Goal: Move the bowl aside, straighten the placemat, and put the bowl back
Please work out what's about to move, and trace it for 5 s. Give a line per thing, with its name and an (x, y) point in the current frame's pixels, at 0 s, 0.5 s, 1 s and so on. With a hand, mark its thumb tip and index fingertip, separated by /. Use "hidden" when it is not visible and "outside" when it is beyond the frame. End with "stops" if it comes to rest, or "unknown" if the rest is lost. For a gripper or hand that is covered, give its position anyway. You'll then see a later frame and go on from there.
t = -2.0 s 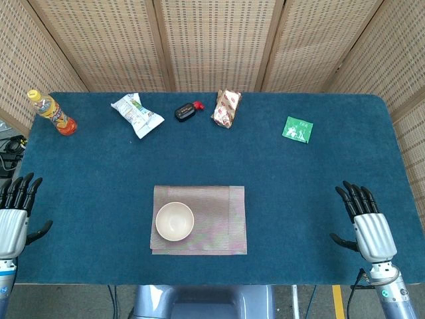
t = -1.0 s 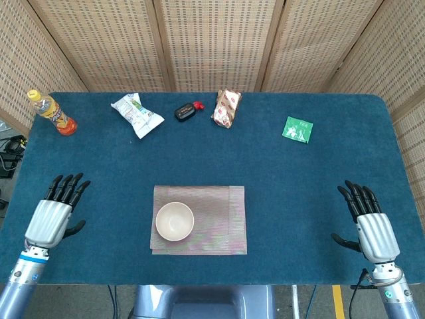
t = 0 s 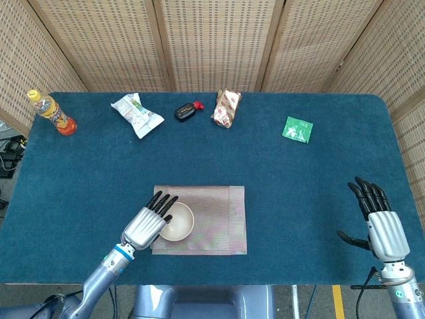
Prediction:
cream bowl: (175, 221) (178, 219) (143, 199) (95, 189) (74, 195) (76, 201) stops
left robot hand: (164, 228)/(171, 217) (167, 226)/(175, 219) (133, 209)/(139, 199) (85, 210)/(88, 201) (66, 215)/(69, 207) (71, 220)/(75, 206) (81, 224)/(90, 193) (114, 235)/(123, 216) (139, 240)/(146, 229) (149, 244)/(156, 235) (150, 246)/(157, 237)
right robot hand: (338, 232)/(349, 183) (339, 231)/(351, 183) (338, 233)/(349, 184) (335, 234)/(343, 187) (332, 236)/(337, 189) (332, 235)/(339, 188) (334, 234)/(342, 187) (336, 232)/(347, 184) stops

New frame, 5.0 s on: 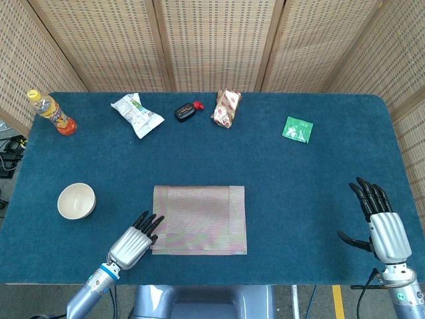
pinkish-brown woven placemat: (199, 220) (199, 220) (199, 220) (199, 220) (200, 219) (199, 218) (196, 210) (191, 183) stops
left robot hand: (150, 246)/(157, 237) (150, 245)/(155, 237) (154, 246)/(161, 236) (156, 246)/(163, 238) (156, 238)/(163, 230) (155, 211)/(160, 202) (152, 161)/(156, 154) (138, 128)/(139, 113) (118, 148)/(120, 107) (80, 183)/(80, 144) (54, 209)/(48, 169)
right robot hand: (338, 232)/(350, 184) (339, 232)/(351, 184) (339, 232)/(350, 184) (339, 233)/(350, 185) (339, 233)/(350, 184) (343, 229)/(356, 181) (351, 223)/(368, 175) (354, 219)/(371, 173) (347, 223)/(359, 177) (328, 235)/(329, 188) (290, 255)/(282, 209)

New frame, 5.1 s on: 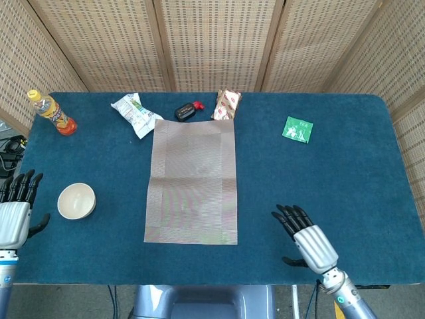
pinkish-brown woven placemat: (192, 183) (192, 183) (192, 183) (192, 183) (192, 183) (191, 182) (191, 181) (192, 181) (192, 182) (193, 183) (209, 197)
left robot hand: (48, 215)/(42, 174) (50, 215)/(44, 175) (52, 215)/(46, 175) (52, 213)/(46, 173) (52, 213)/(46, 173) (53, 213)/(48, 173) stops
right robot hand: (283, 259)/(272, 213) (248, 263)/(233, 220) (240, 253)/(227, 211) (234, 251)/(222, 210) (230, 246)/(220, 206) (226, 237)/(219, 203) (227, 235)/(222, 215) (230, 234)/(228, 224) (232, 235)/(231, 229) (235, 237)/(233, 230) (266, 239)/(264, 232)

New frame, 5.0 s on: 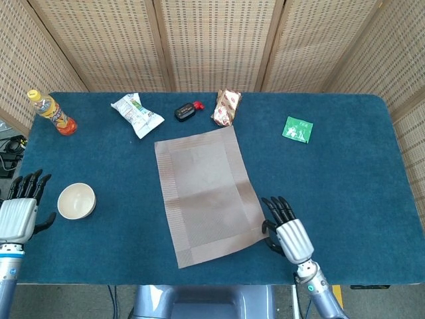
pinkish-brown woven placemat: (209, 197) (241, 204) (252, 199) stops
left robot hand: (54, 213)/(50, 175) (56, 214)/(53, 176) (57, 214)/(54, 176) (58, 213)/(54, 176) (61, 211)/(57, 172) (81, 199)/(82, 156) (133, 189)/(147, 153) (155, 193)/(173, 161) (175, 198)/(192, 173) (183, 197)/(197, 177) (190, 194)/(203, 178)
right robot hand: (266, 239)/(264, 232) (313, 215)/(311, 208) (324, 190)/(322, 183) (317, 185)/(315, 166) (338, 194)/(350, 156) (357, 212)/(382, 169) (359, 212)/(387, 169) (360, 210)/(388, 167) (363, 209)/(394, 165) (364, 208)/(397, 165) (364, 208)/(398, 165)

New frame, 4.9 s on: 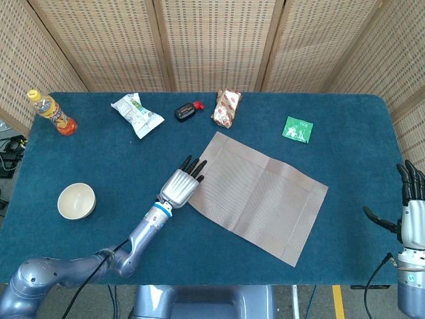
pinkish-brown woven placemat: (253, 198) (254, 198) (250, 199) (236, 201) (222, 211) (217, 220) (214, 223) stops
left robot hand: (189, 194)/(203, 177) (194, 193)/(204, 182) (189, 193)/(197, 183) (173, 201)/(181, 192) (166, 227)/(174, 218) (162, 247)/(174, 235) (153, 254)/(175, 231) (129, 255)/(152, 224) (89, 242)/(106, 206) (58, 226)/(68, 187) (65, 227)/(71, 201)
right robot hand: (365, 208)/(398, 165) (363, 209)/(397, 165) (360, 210)/(393, 167) (357, 213)/(390, 170) (355, 216)/(388, 172) (355, 218)/(388, 174) (354, 219)/(387, 175) (349, 223)/(378, 178) (343, 226)/(368, 182) (340, 228)/(363, 184) (339, 229)/(362, 185)

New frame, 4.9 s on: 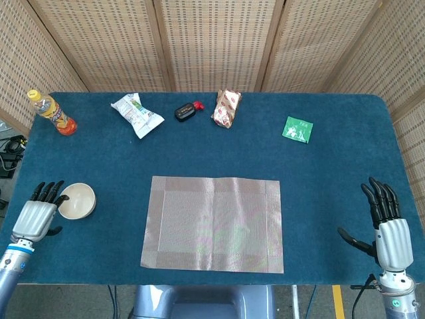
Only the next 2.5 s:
cream bowl: (76, 201) (76, 201) (81, 199) (111, 195) (191, 205) (221, 218)
left robot hand: (61, 228)/(68, 198) (79, 224)/(80, 215) (80, 220)/(80, 213) (107, 217)/(109, 209) (185, 218)/(192, 210) (214, 226)/(221, 218)
right robot hand: (339, 229)/(362, 185) (339, 229)/(363, 185) (339, 229)/(363, 185) (343, 227)/(370, 183) (349, 224)/(379, 179) (354, 219)/(387, 175)

